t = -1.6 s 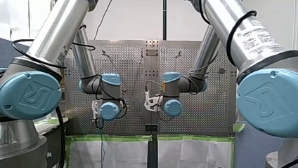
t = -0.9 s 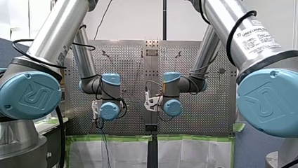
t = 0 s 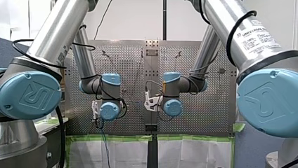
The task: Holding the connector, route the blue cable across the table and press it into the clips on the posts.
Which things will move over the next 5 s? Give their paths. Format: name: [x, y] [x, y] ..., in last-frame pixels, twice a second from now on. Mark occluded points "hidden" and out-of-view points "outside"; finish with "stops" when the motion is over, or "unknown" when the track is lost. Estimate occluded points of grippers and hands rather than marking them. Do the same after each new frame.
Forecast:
robot's left gripper: [121, 101] [121, 101] [121, 101] [121, 101] [121, 101] [121, 101] [121, 101] [121, 101] [118, 107] [115, 114] [118, 107]
robot's right gripper: [159, 100] [159, 100] [159, 100] [159, 100] [159, 100] [159, 100] [159, 100] [159, 100] [161, 104] [163, 119] [156, 111]

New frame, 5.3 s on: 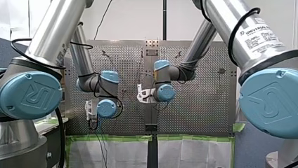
blue cable with connector: [102, 146] [103, 142] [104, 139] [103, 137] [101, 133] [101, 130] stops
robot's left gripper: [114, 103] [116, 88] [109, 79] [104, 70] [101, 58] [99, 51] [99, 50] [95, 50] [95, 52] [94, 54] [94, 55]
robot's right gripper: [150, 98] [147, 80] [145, 66] [140, 68] [137, 64] [132, 61] [131, 59] [130, 57] [128, 55] [126, 50] [127, 46]

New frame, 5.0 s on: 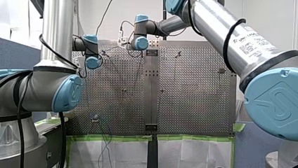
robot's left gripper: [94, 55] [94, 58] [92, 59] [90, 59] [93, 57] [95, 58] [99, 54] [105, 52] [107, 52] [110, 54] [111, 52]
robot's right gripper: [127, 46] [130, 48] [132, 48] [128, 51] [128, 58] [129, 58] [130, 58] [130, 59] stops

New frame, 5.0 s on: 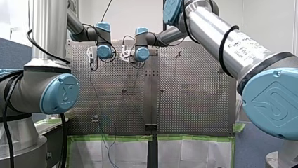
blue cable with connector: [103, 126] [102, 126] [103, 127] [107, 129] [118, 125] [113, 126] [112, 126] [112, 125] [112, 123] [113, 121] [114, 119]
robot's left gripper: [111, 52] [111, 52] [110, 54] [110, 62] [111, 78] [113, 87] [114, 90] [114, 92] [114, 90] [114, 94] [114, 90]
robot's right gripper: [132, 60] [132, 60] [132, 63] [133, 70] [134, 79] [136, 89] [136, 89] [139, 89] [140, 88] [144, 87] [145, 86]

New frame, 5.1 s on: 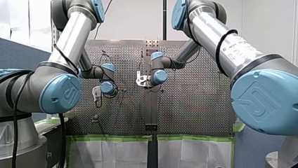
robot's left gripper: [114, 90] [111, 94] [112, 99] [115, 95] [113, 90] [112, 94] [113, 89] [115, 93] [124, 93] [138, 95] [138, 86]

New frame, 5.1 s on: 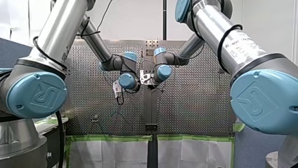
blue cable with connector: [117, 115] [117, 115] [117, 115] [117, 115] [117, 114] [117, 112] [117, 109] [117, 107] [116, 104] [114, 102] [113, 100]
robot's left gripper: [137, 85] [136, 85] [136, 89] [135, 92] [134, 90] [135, 85] [134, 76] [133, 65] [133, 55] stops
robot's right gripper: [149, 87] [151, 84] [150, 84] [150, 84] [151, 84] [151, 81] [152, 67] [154, 54] [157, 47] [157, 50] [159, 51]

